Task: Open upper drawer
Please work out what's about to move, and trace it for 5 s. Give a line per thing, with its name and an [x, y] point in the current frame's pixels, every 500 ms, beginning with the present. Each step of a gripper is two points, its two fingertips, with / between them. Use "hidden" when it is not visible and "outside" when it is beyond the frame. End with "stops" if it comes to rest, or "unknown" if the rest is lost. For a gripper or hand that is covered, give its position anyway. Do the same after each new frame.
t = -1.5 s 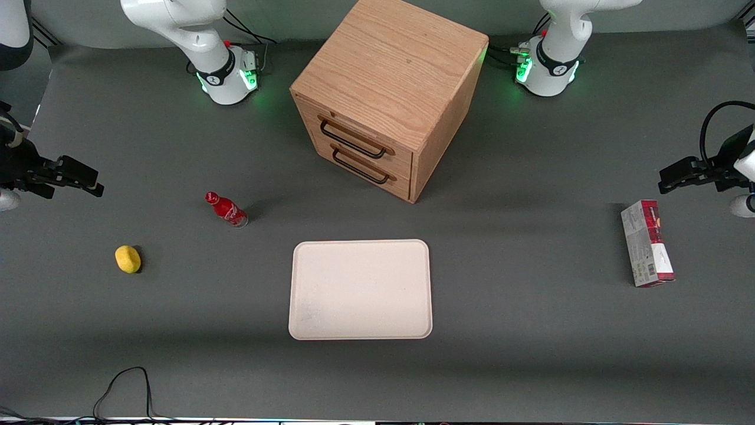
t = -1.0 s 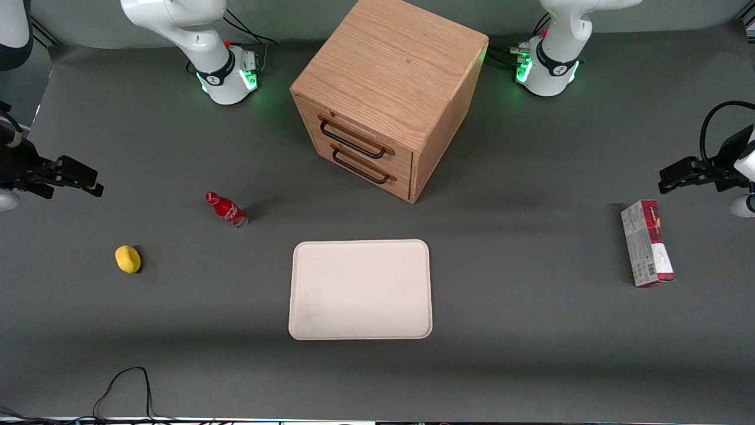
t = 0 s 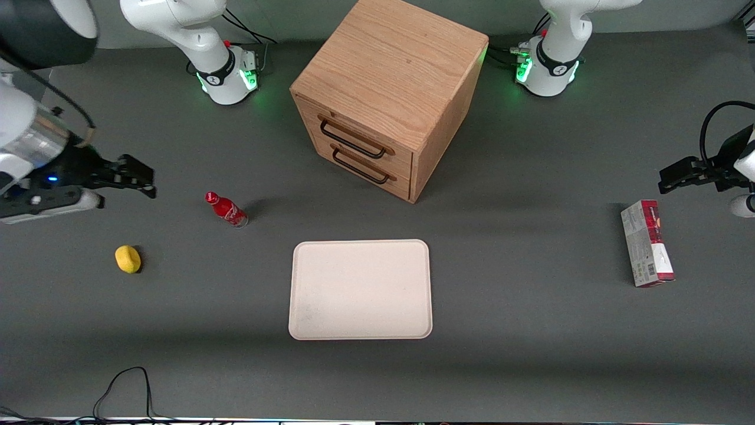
gripper: [106, 204]/[153, 195] [210, 196]/[254, 175] [284, 171]/[316, 141] [322, 157]/[346, 124] [324, 162]/[342, 125] [333, 156]/[349, 118] [330, 158]/[347, 121] [330, 165]/[347, 130] [331, 169]/[348, 135] [331, 172]/[348, 139] [334, 178]/[351, 145]

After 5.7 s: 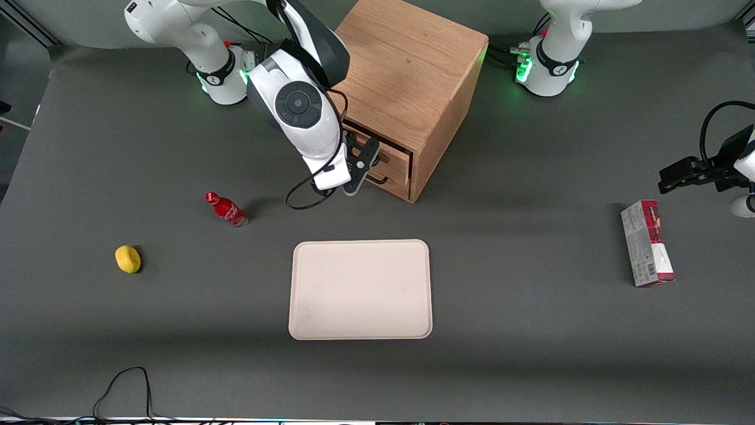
wooden upper drawer with black handle: [379, 104] [370, 117] [363, 127] [356, 139] [349, 151] [342, 162] [335, 172] stops
gripper: [331, 187]/[349, 156] [323, 199]/[341, 167] [319, 211]/[338, 179] [308, 225]/[329, 194] [297, 236]/[319, 204] [288, 243]/[310, 212] [276, 254]/[299, 224] [271, 259]/[296, 229] [255, 252]/[283, 218] [179, 228]/[223, 206] [94, 223]/[142, 213]

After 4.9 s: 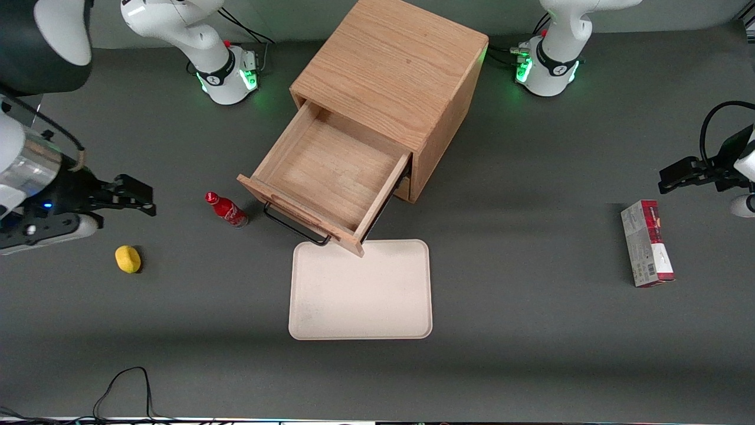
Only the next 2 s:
gripper: [107, 224]/[155, 212] [55, 217]/[102, 211] [52, 200]/[97, 195] stops

